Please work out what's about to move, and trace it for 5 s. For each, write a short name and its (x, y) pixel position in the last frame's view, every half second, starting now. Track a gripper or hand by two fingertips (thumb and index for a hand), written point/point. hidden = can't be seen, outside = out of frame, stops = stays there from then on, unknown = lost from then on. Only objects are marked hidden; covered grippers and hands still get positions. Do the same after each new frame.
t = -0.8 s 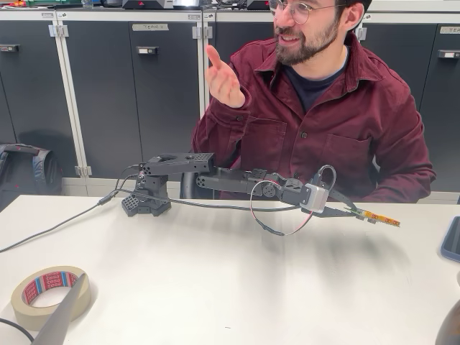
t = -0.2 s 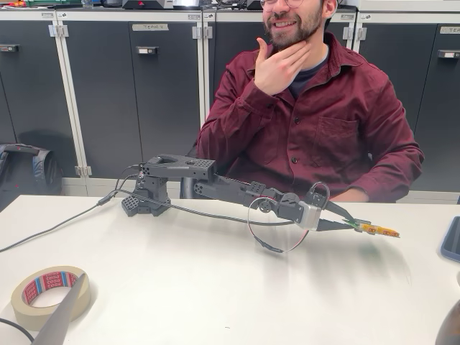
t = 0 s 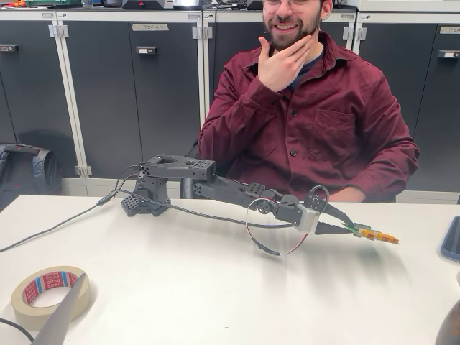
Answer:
green circuit board with yellow connectors: (372, 234) (379, 218) (378, 218) (378, 218) (378, 218) (377, 218) (377, 218) (377, 216) (377, 216) (374, 221) (397, 233)
gripper: (354, 232)/(356, 228) (359, 217)/(361, 212) (359, 217)/(361, 212) (359, 216)/(361, 212) (358, 217)/(360, 212) (358, 217)/(360, 213) (358, 217)/(360, 213) (359, 215)/(360, 211) (359, 215)/(360, 211) (359, 213)/(362, 205) (360, 211)/(365, 197)
hand on the left: (261, 37)/(310, 36) (272, 47)/(321, 45) (268, 55)/(290, 59) (251, 52)/(255, 63) (236, 42)/(253, 57) (252, 57)/(280, 70) (254, 48)/(287, 50) (278, 68)/(285, 71) (279, 68)/(285, 72) (281, 70)/(287, 74) (282, 71)/(287, 75)
hand on the right: outside outside outside outside outside outside outside outside (425, 217)/(414, 254) (423, 217)/(410, 253) (415, 226)/(423, 247)

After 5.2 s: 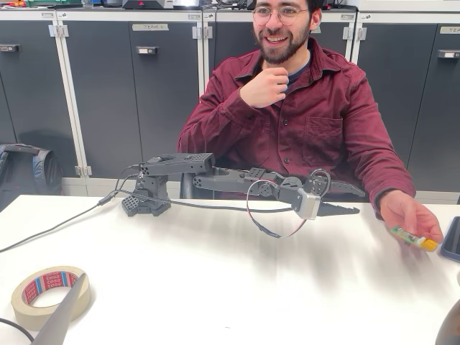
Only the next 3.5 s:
gripper: (360, 211)/(365, 195) (359, 211)/(363, 200) (359, 212)/(360, 205) (353, 210)/(353, 207) (326, 199)/(327, 196) (299, 189)/(302, 186) (271, 187)/(275, 184) (236, 219)/(239, 216)
hand on the left: (281, 70)/(287, 75) (271, 61)/(286, 64) (261, 51)/(286, 54) (253, 44)/(286, 45) (252, 47)/(286, 45) (251, 51)/(287, 45) (250, 52)/(286, 44) (247, 46)/(276, 38)

